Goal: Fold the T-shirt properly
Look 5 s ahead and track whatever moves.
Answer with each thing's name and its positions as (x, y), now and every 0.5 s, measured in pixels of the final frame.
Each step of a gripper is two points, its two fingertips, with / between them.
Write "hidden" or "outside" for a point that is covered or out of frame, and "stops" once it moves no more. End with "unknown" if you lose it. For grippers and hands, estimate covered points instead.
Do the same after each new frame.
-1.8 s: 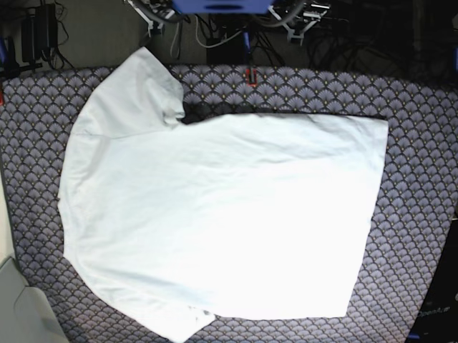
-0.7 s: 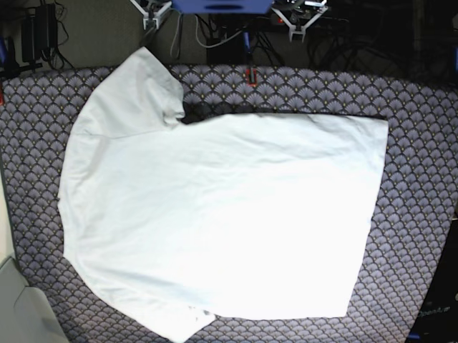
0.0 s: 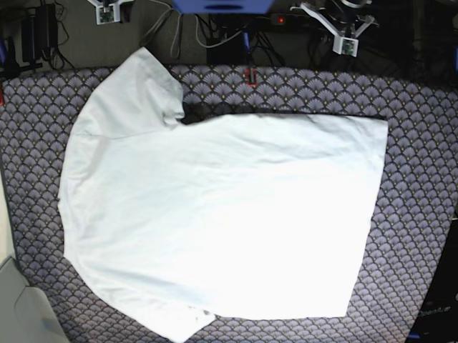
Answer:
robot's left gripper: (317, 39)/(316, 39) (358, 79)/(357, 79) (355, 102)/(354, 102) (372, 107)/(366, 113) (366, 109)/(361, 117) (376, 107)/(372, 118) (373, 114)/(369, 133) (371, 126)/(369, 136) (369, 128)/(368, 130) (368, 126)/(368, 127) (368, 125)/(368, 126)
robot's right gripper: (128, 19)/(125, 19) (120, 54)/(117, 54) (119, 70)/(111, 71) (117, 67)/(109, 68) (125, 63)/(117, 66) (123, 63)/(115, 66) (120, 64)/(112, 67) (118, 70)/(111, 73) (119, 74)/(110, 77) (113, 81)/(98, 86) (96, 75)/(83, 77)

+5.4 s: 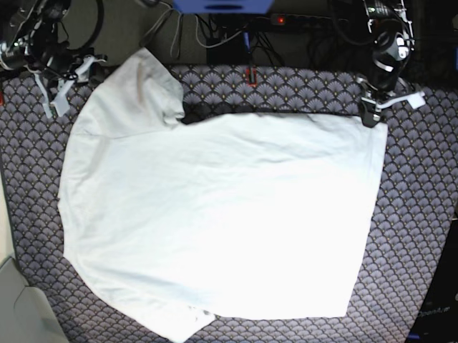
white T-shirt: (213, 207) (213, 207) (213, 207) (213, 207) (213, 208) (214, 210) (215, 216) (216, 224) (216, 230) (216, 237) (216, 243)
robot's left gripper: (368, 125)/(368, 126) (369, 124)/(369, 125) (369, 124)/(369, 125) (369, 124)/(369, 125) (369, 124)/(369, 125) (374, 137)/(374, 138) (375, 146)/(374, 147) (374, 157)/(373, 158) (375, 188)/(374, 189) (369, 202)/(368, 202) (370, 227)/(369, 228)
robot's right gripper: (101, 78)/(88, 80) (107, 86)/(94, 88) (116, 86)/(103, 87) (114, 89)/(109, 90) (109, 103)/(107, 103) (100, 113)/(98, 113) (91, 138)/(89, 139) (87, 166)/(85, 167) (92, 196)/(90, 197) (95, 218)/(93, 219) (115, 239)/(113, 240)

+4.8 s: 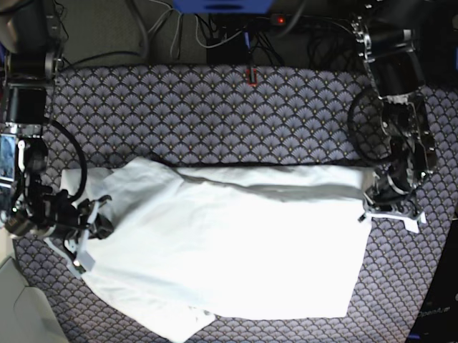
white T-shirt: (216, 241) (216, 246) (216, 250) stops
robot's left gripper: (368, 213)/(367, 214) (363, 249)/(362, 250) (357, 254)/(356, 255) (362, 257)/(361, 258) (366, 240)/(349, 251) (364, 218)/(332, 225) (381, 190)/(353, 201) (382, 196)/(355, 209) (372, 204)/(347, 214) (363, 205)/(356, 208) (361, 205)/(359, 206)
robot's right gripper: (109, 229)/(107, 230) (114, 252)/(112, 253) (107, 268)/(105, 269) (104, 268)/(102, 268) (110, 264)/(94, 271) (93, 236)/(73, 245) (95, 208)/(74, 221) (89, 202)/(68, 215) (88, 202)/(67, 215) (83, 199)/(63, 207) (79, 197)/(59, 203)

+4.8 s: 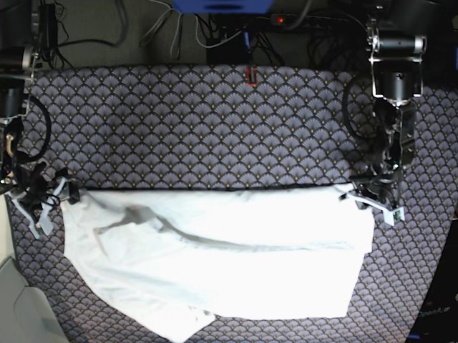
white T-shirt: (218, 252) (217, 249) (216, 246) (215, 220) (216, 194) (219, 173) (219, 169) (220, 165) stops
robot's left gripper: (361, 205)/(358, 206) (361, 205)/(358, 206) (365, 201)/(363, 202) (366, 170)/(364, 171) (388, 137)/(385, 138) (389, 114)/(386, 114) (389, 111)/(387, 112) (378, 102)/(376, 102) (409, 100)/(372, 96) (422, 107)/(384, 106) (417, 103)/(380, 103)
robot's right gripper: (78, 199)/(58, 206) (85, 197)/(65, 203) (76, 192)/(74, 192) (68, 158)/(66, 159) (54, 124)/(52, 125) (59, 104)/(57, 105) (63, 96)/(60, 97) (66, 74)/(48, 84) (52, 88)/(30, 97) (94, 82)/(72, 93) (135, 84)/(114, 99)

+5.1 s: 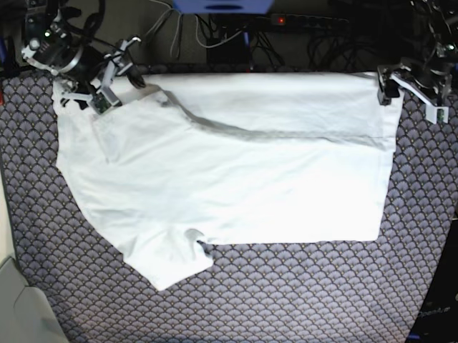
robot's left gripper: (417, 102)/(380, 101) (428, 94)/(392, 98) (428, 95)/(393, 99) (428, 95)/(393, 99) (428, 96)/(393, 99) (428, 95)/(393, 98) (425, 93)/(390, 98) (425, 99)/(390, 103) (424, 111)/(387, 115) (429, 125)/(392, 131) (429, 116)/(392, 121)
robot's right gripper: (142, 85)/(122, 101) (157, 86)/(138, 105) (163, 94)/(145, 113) (161, 95)/(148, 108) (162, 104)/(160, 106) (159, 146)/(158, 148) (174, 173)/(173, 175) (181, 162)/(174, 186) (139, 183)/(123, 203) (158, 155)/(141, 173) (201, 171)/(188, 191)

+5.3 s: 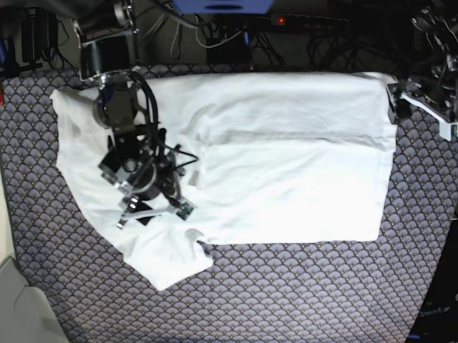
robot's left gripper: (428, 115)/(391, 120) (423, 169)/(382, 167) (403, 214)/(363, 209) (377, 236)/(341, 235) (375, 244)/(338, 244) (371, 230)/(334, 230) (372, 229)/(336, 229) (386, 215)/(348, 211) (395, 209)/(356, 204) (397, 207)/(358, 201) (387, 227)/(350, 225)
robot's right gripper: (175, 190)/(160, 209) (107, 202)/(90, 215) (120, 237)/(103, 247) (135, 240)/(118, 249) (117, 246)/(100, 251) (123, 224)/(106, 229) (112, 239)/(94, 243) (101, 235)/(84, 237) (114, 227)/(97, 229) (114, 223)/(99, 225) (113, 225)/(110, 225)

